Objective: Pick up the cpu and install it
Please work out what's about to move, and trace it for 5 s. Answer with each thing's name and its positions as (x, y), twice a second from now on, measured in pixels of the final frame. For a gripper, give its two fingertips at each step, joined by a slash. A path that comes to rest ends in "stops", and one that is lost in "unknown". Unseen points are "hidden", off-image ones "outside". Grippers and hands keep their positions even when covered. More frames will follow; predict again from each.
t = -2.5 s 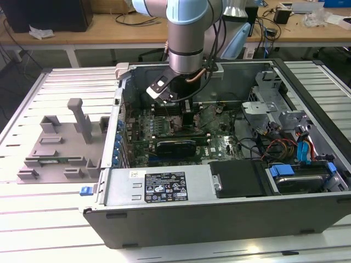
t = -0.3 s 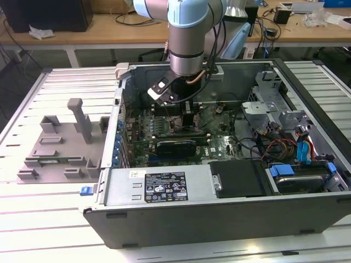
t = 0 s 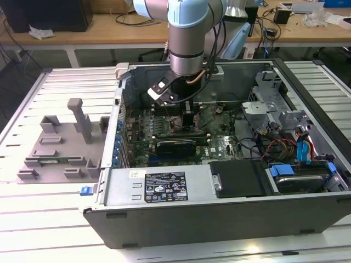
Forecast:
gripper: (186, 131)/(184, 120) (186, 131)/(184, 120) (186, 131)/(184, 119) (186, 128)/(185, 116) (186, 128)/(185, 116) (186, 124)/(185, 121) (185, 123)/(185, 122) (185, 124)/(185, 124) (185, 124)/(185, 124) (185, 121)/(185, 121) (186, 113)/(186, 113)

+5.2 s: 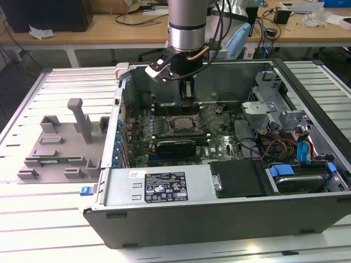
gripper: (186, 112)/(186, 112) (186, 113)/(186, 112) (186, 113)/(186, 113) (186, 113)/(186, 113) (186, 113)/(186, 113) (186, 110)/(186, 110) (186, 108)/(186, 108) (187, 103)/(187, 103) (187, 101)/(187, 101) (189, 101)/(189, 101) (192, 101)/(192, 101)

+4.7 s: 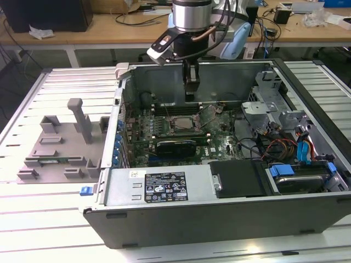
gripper: (190, 101)/(190, 101) (195, 101)/(195, 101) (212, 101)/(212, 101) (217, 101)/(217, 100) (219, 101)/(219, 100) (221, 102)/(221, 102) (224, 105)/(224, 105) (223, 108)/(223, 108) (222, 110)/(222, 110) (220, 111)/(220, 111) (219, 113)/(219, 112)

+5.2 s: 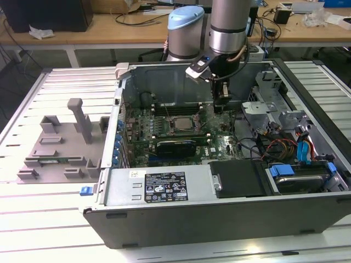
metal CPU socket load plate: (205, 115) (200, 114) (193, 115) (186, 118) (184, 122) stops
gripper: (217, 113)/(217, 113) (211, 113)/(211, 113) (204, 113)/(204, 113) (198, 113)/(198, 113) (196, 113)/(196, 113) (193, 114)/(193, 114) (189, 118)/(189, 118) stops

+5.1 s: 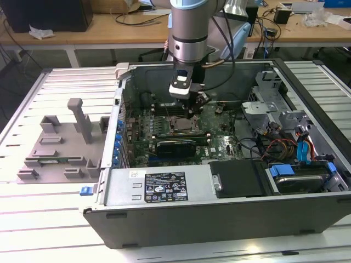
gripper: (189, 118)/(189, 118) (190, 118)/(189, 118) (190, 118)/(190, 118) (186, 119)/(186, 119) (186, 120)/(186, 120) (186, 121)/(186, 121) (184, 121)/(184, 121) (180, 122)/(180, 122) (174, 124)/(174, 124) stops

